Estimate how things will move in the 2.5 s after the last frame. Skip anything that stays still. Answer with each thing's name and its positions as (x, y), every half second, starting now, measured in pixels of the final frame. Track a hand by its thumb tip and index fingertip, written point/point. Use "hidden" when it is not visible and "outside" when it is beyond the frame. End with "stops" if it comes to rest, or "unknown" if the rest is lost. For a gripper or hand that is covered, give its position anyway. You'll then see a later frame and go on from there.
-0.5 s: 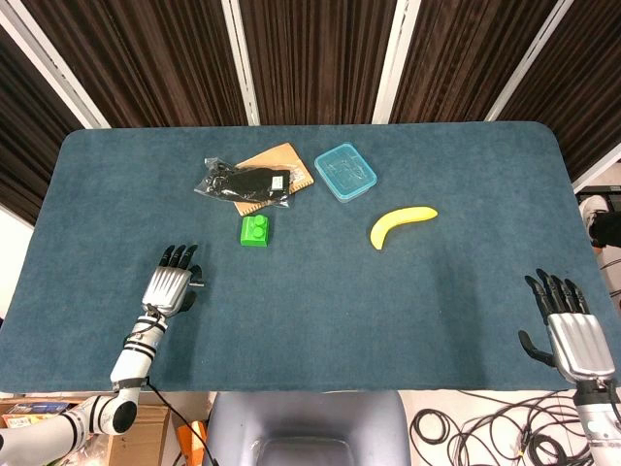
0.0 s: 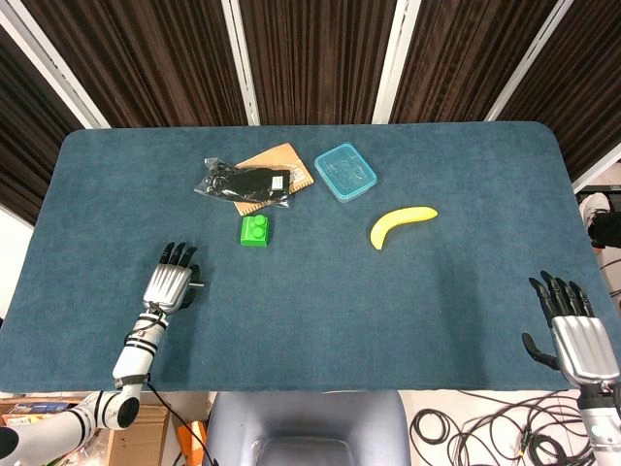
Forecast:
small silver metal bolt: (194, 284) (200, 284) (191, 280) (186, 282) (181, 282) (181, 281)
left hand: (193, 289)/(196, 278) (199, 289)/(202, 278) (193, 283)/(194, 274) (188, 287)/(189, 277) (182, 285)/(182, 276) (183, 286)/(184, 249)

